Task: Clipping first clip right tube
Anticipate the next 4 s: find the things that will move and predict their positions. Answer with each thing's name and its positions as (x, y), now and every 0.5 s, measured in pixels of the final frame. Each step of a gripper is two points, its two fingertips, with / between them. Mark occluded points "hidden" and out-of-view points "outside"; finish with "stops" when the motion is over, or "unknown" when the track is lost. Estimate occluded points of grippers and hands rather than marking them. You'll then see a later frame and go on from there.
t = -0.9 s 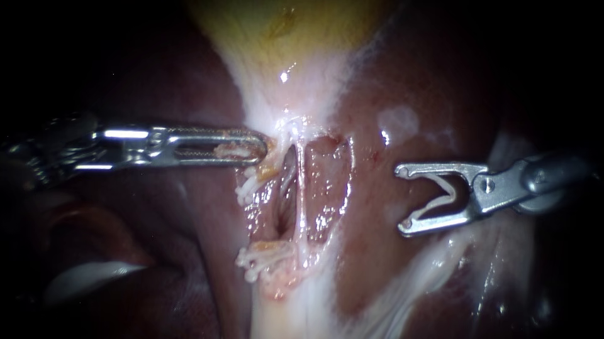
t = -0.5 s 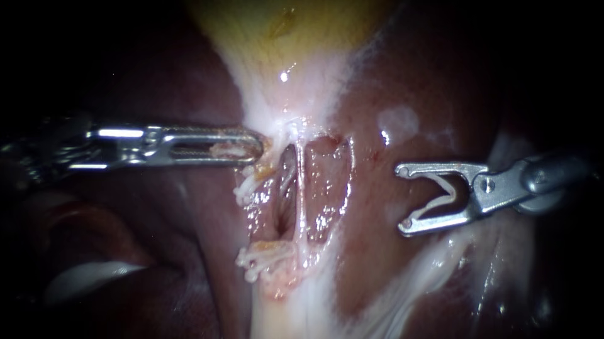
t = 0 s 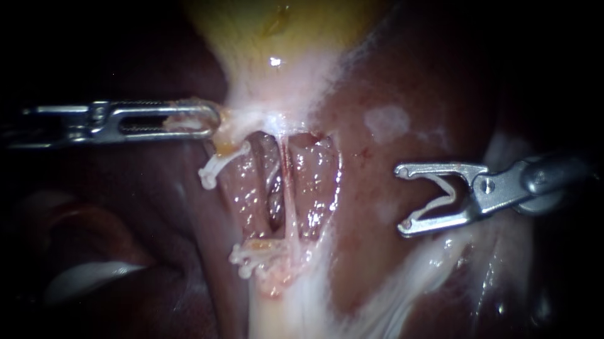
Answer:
white surgical clip: (430, 196) (414, 197) (366, 200) (331, 202) (307, 213) (290, 222) (286, 234) (285, 238) (286, 240)
right gripper: (396, 170)/(399, 230) (380, 170)/(382, 231) (336, 175)/(332, 230) (307, 179)/(299, 229) (289, 190)/(275, 239) (263, 205)/(261, 250) (257, 218)/(260, 261) (255, 228)/(256, 257) (253, 236)/(255, 254)

